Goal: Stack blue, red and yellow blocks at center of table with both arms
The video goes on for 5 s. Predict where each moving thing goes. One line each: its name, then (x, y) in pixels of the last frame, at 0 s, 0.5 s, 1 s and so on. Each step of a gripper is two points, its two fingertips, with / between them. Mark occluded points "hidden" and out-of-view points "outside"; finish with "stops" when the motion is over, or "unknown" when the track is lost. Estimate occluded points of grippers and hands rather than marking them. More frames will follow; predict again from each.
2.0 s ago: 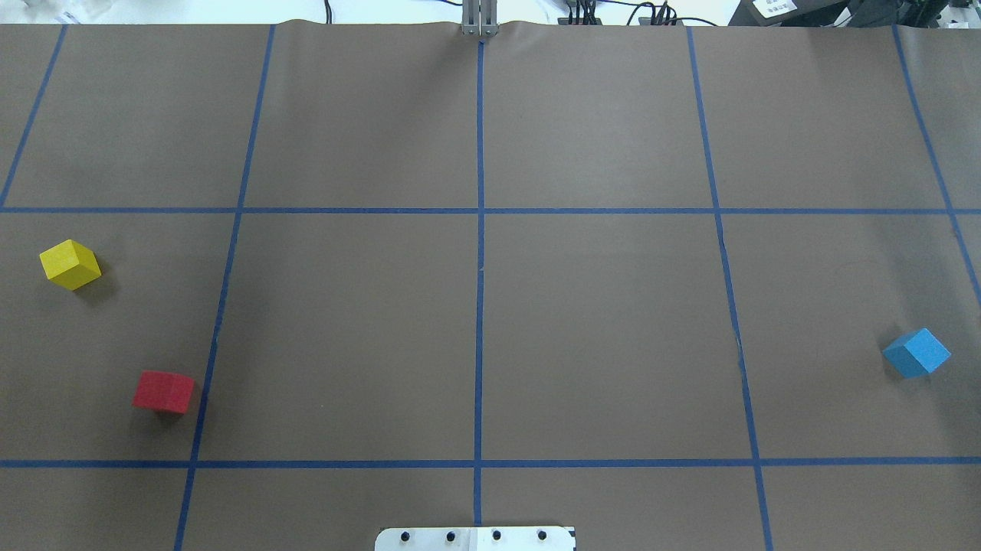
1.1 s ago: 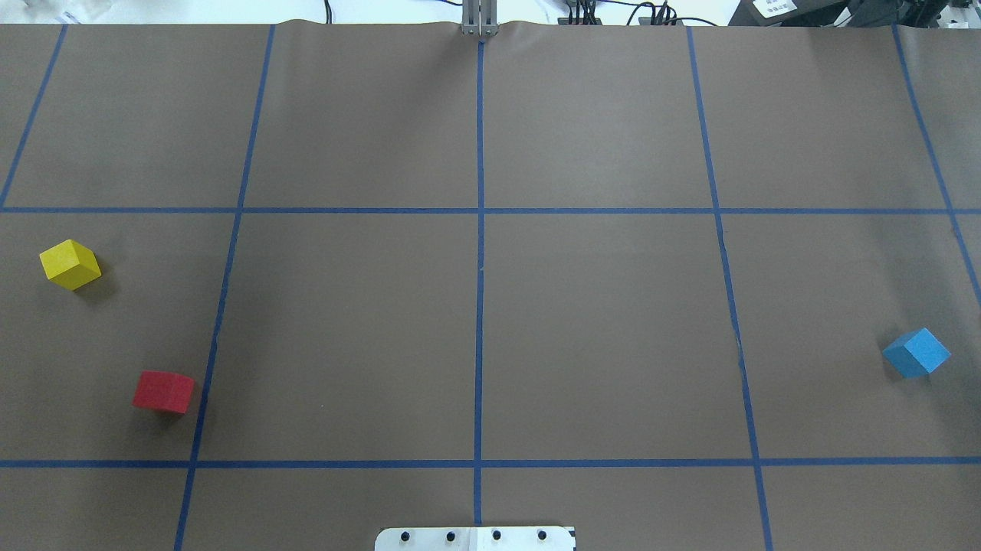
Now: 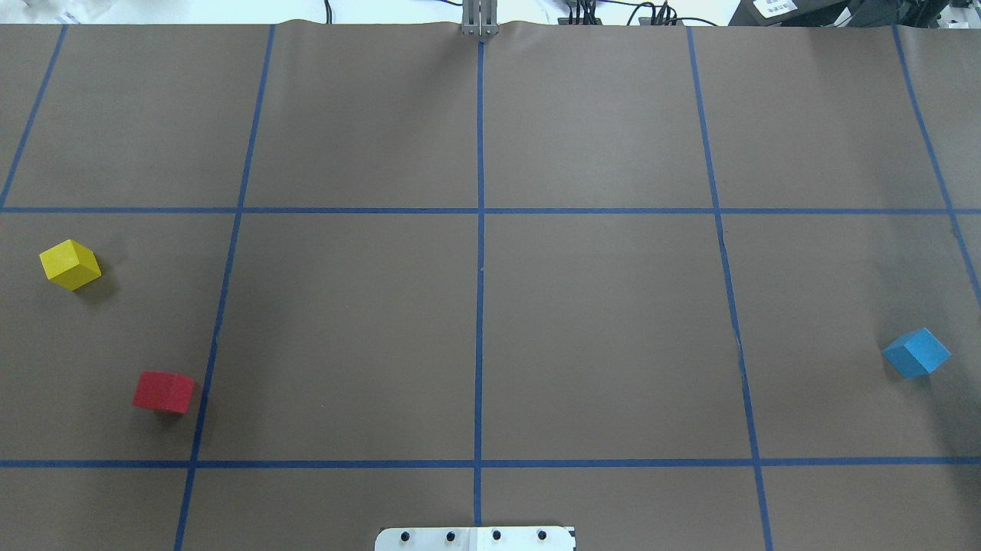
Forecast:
blue block: (917, 354) (917, 354) (917, 354) (917, 354) (915, 354) (912, 349) (871, 286) (726, 218) (542, 197) (496, 227) (480, 240)
robot's right gripper: outside (963, 343)/outside (919, 365)/(956, 337) (917, 373)/(956, 344) (907, 372)/(944, 344) (898, 363)/(919, 347) (869, 304)/(891, 292) (721, 188)/(751, 179) (521, 194)/(554, 193) (478, 230)/(509, 230) (464, 243)/(494, 242)

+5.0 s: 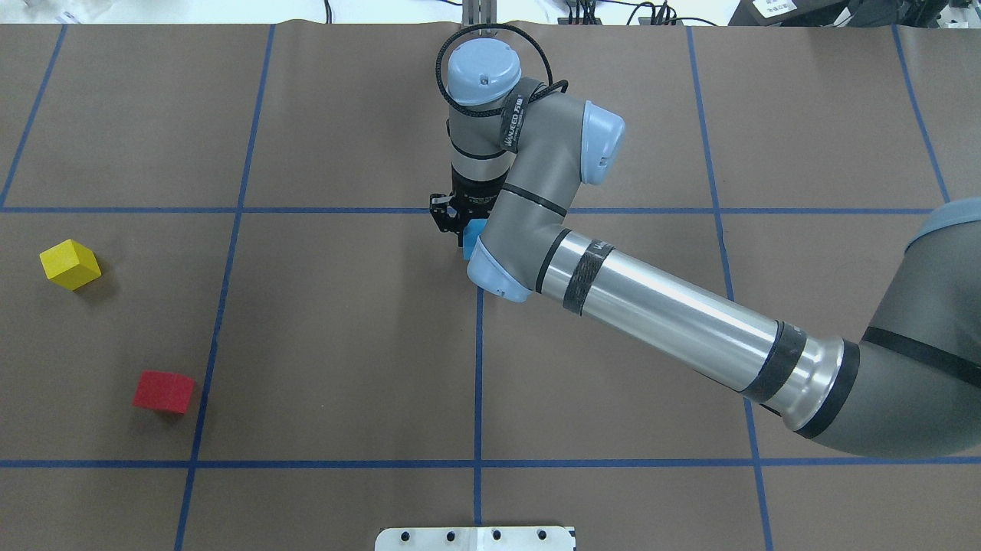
robot's left gripper: outside outside outside outside (65, 254)/(133, 252) (109, 317)/(171, 318) (121, 344)/(182, 347) (128, 360)/(188, 365) (137, 370)/(193, 376) (150, 374)/(191, 378) (163, 375)/(196, 377)
robot's right gripper: (464, 242)/(494, 242) (467, 253)/(499, 252) (455, 245)/(509, 244) (495, 184)/(552, 187) (623, 138)/(678, 138) (758, 135)/(812, 128) (813, 145)/(867, 137) (822, 150)/(876, 141) (827, 150)/(881, 142) (829, 148)/(884, 140) (834, 144)/(889, 137)

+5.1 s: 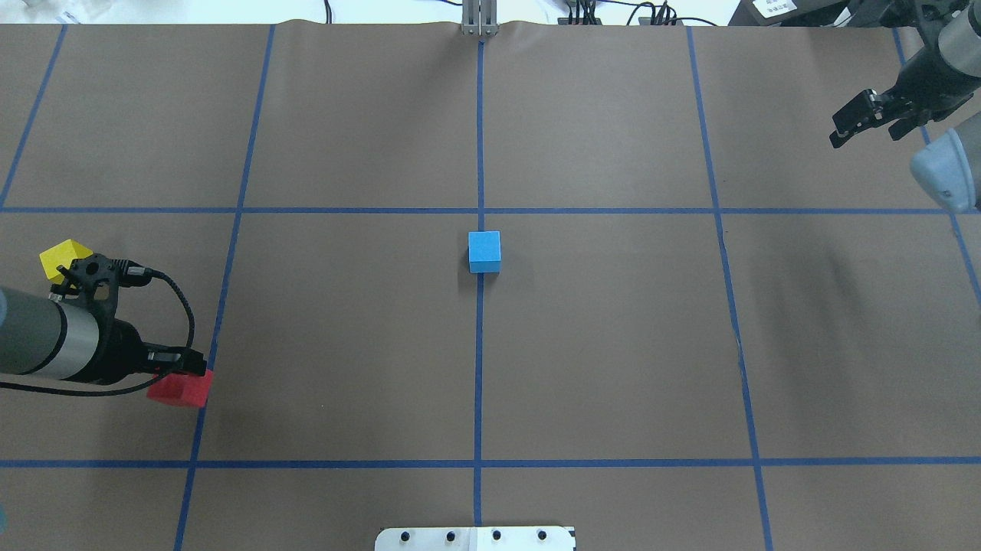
red block: (181, 386) (293, 321) (402, 260) (480, 231) stops
robot's left gripper: (170, 366)/(203, 368) (273, 295)/(312, 294) (384, 242)/(423, 241) (461, 217)/(497, 215) (468, 217)/(502, 215) (466, 218)/(500, 216) (463, 222)/(496, 221) (464, 221)/(497, 220) (465, 222)/(498, 220) (455, 219)/(509, 216) (435, 195)/(495, 191)
robot's right gripper: (835, 144)/(890, 136) (858, 160)/(914, 153) (913, 178)/(972, 173) (977, 178)/outside outside stops

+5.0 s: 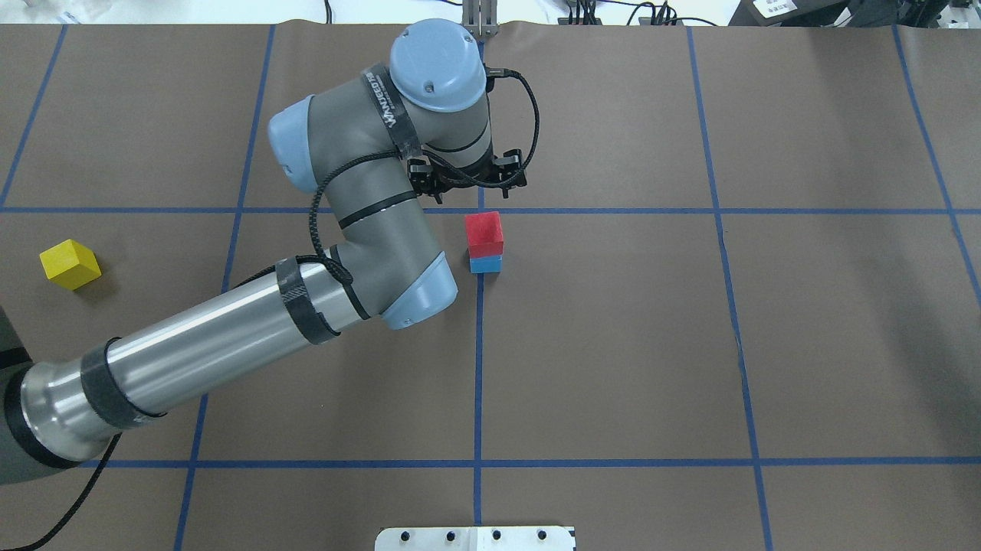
yellow block: (71, 265) hidden (71, 265) (71, 265) (71, 265) (72, 265) (74, 264) (76, 263) (108, 233) (209, 215) (339, 207)
robot's left gripper: (440, 197)/(499, 193) (260, 193)/(325, 201) (77, 225)/(142, 232) outside/(60, 239) (4, 255)/(64, 236) (28, 257)/(86, 240) (33, 269)/(92, 254) (54, 267)/(92, 258) (78, 246)/(112, 240) (233, 182)/(272, 181) (387, 202)/(425, 199)

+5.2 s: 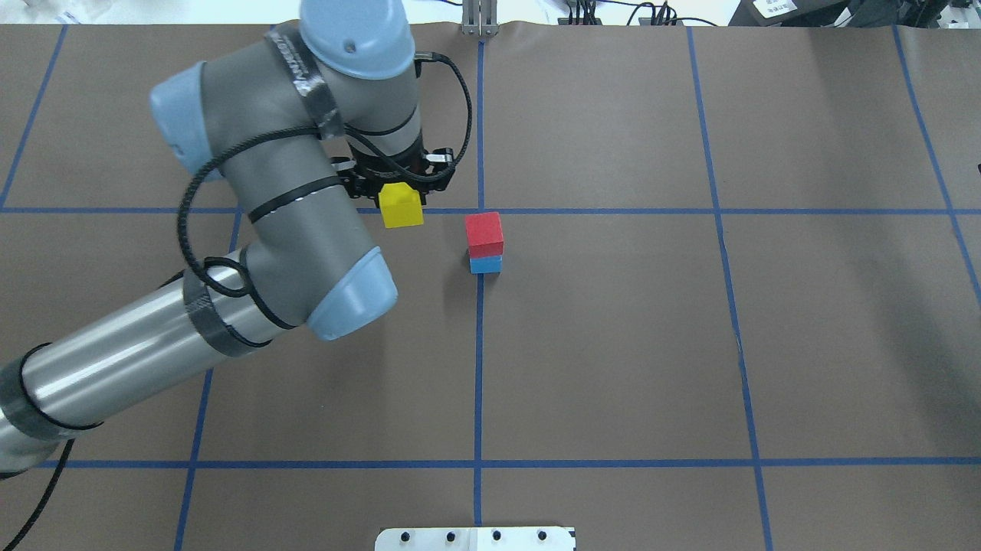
yellow block: (400, 204) (478, 216) (496, 215) (492, 218) stops
robot's left gripper: (428, 212)/(463, 209) (459, 213)/(494, 209) (476, 215)/(510, 210) (469, 219)/(503, 215) (466, 220)/(500, 217) (467, 219)/(504, 214) (455, 215)/(516, 208) (363, 201)/(430, 197) (111, 186)/(186, 191) outside outside

